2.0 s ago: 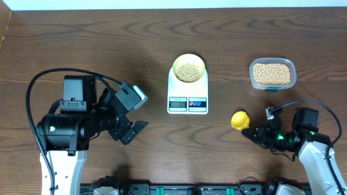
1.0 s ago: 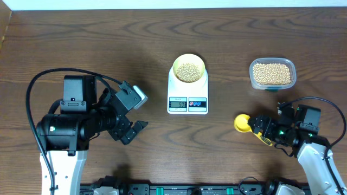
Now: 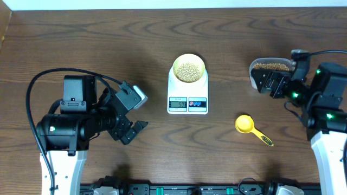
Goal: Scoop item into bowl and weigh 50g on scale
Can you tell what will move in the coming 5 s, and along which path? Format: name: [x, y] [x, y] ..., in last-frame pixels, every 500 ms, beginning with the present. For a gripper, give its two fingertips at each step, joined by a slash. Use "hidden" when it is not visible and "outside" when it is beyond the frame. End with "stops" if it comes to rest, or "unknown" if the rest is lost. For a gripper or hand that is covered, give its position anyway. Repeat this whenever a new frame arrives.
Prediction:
robot's right gripper: [253, 70]/[274, 72] [261, 51]/[281, 52] [262, 49]/[277, 57] [254, 67]/[270, 67] [252, 116]/[280, 99] [258, 121]/[292, 107] [259, 110]/[291, 102] [260, 106]/[290, 102] [259, 109]/[288, 108] stops

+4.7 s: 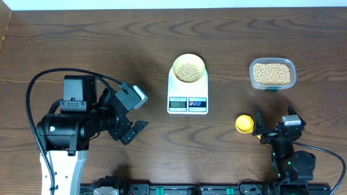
robot's left gripper: [127, 101]/[145, 124] [127, 101]/[145, 124] [127, 101]/[145, 124] [127, 101]/[145, 124] [127, 125]/[145, 147] [122, 144]/[142, 171] [119, 157]/[141, 185] [117, 166]/[140, 194] [114, 185]/outside [109, 187]/outside [105, 133]/[137, 149]

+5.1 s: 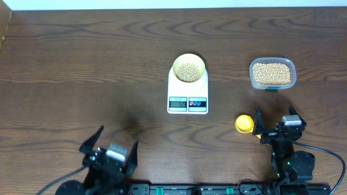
robot's left gripper: [105, 127]/[136, 142] [88, 123]/[117, 118] [92, 118]/[119, 112] [94, 114]/[120, 108] [93, 113]/[119, 107] [92, 113]/[119, 107] [93, 113]/[119, 107] [94, 113]/[121, 108] [93, 113]/[120, 108] [95, 112]/[123, 109] [96, 111]/[124, 109]

